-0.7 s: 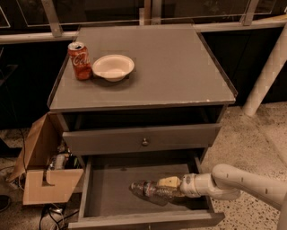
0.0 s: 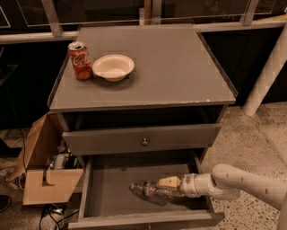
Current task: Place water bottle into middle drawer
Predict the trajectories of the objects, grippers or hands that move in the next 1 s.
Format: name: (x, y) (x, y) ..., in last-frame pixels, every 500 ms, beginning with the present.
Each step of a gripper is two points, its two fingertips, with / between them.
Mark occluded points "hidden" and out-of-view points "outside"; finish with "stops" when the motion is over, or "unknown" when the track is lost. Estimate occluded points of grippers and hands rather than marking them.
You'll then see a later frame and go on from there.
clear plastic water bottle: (154, 189) (154, 192) (152, 200)
robot gripper: (158, 183)/(160, 194) (158, 182)/(160, 195) (156, 177)/(159, 199)

